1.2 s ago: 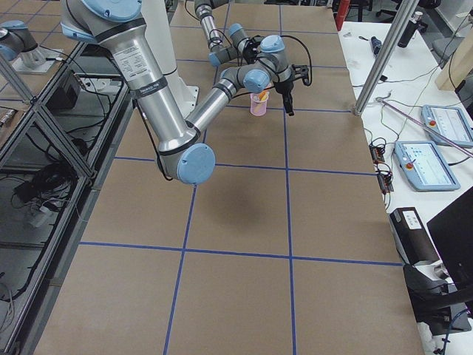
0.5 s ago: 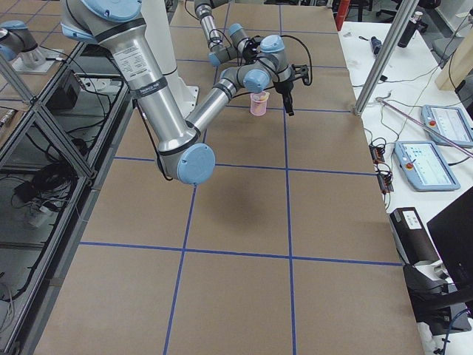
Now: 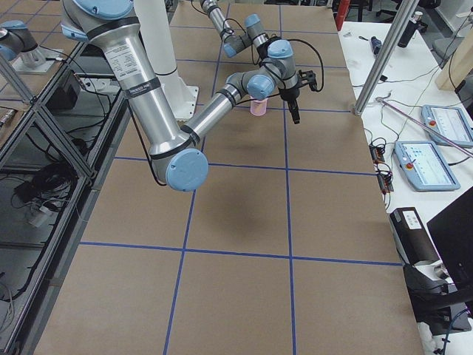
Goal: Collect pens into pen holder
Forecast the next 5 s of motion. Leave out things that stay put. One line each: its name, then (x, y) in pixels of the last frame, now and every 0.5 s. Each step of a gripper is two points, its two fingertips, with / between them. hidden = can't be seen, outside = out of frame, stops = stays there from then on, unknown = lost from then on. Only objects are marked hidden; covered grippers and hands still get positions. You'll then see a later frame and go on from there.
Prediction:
robot's left gripper: (283, 75)/(272, 80) (293, 50)/(286, 54) (293, 17)/(287, 23) outside/(279, 1) outside/(268, 2) outside outside stops
robot's right gripper: (293, 109)/(297, 123) (297, 132)/(304, 148) (285, 172)/(292, 192) (263, 205)/(270, 229) (256, 221)/(259, 246) (257, 222)/(260, 247) (260, 219)/(264, 244) (262, 218)/(265, 243) (258, 224)/(260, 250) (254, 231)/(255, 257) (254, 230)/(256, 256)

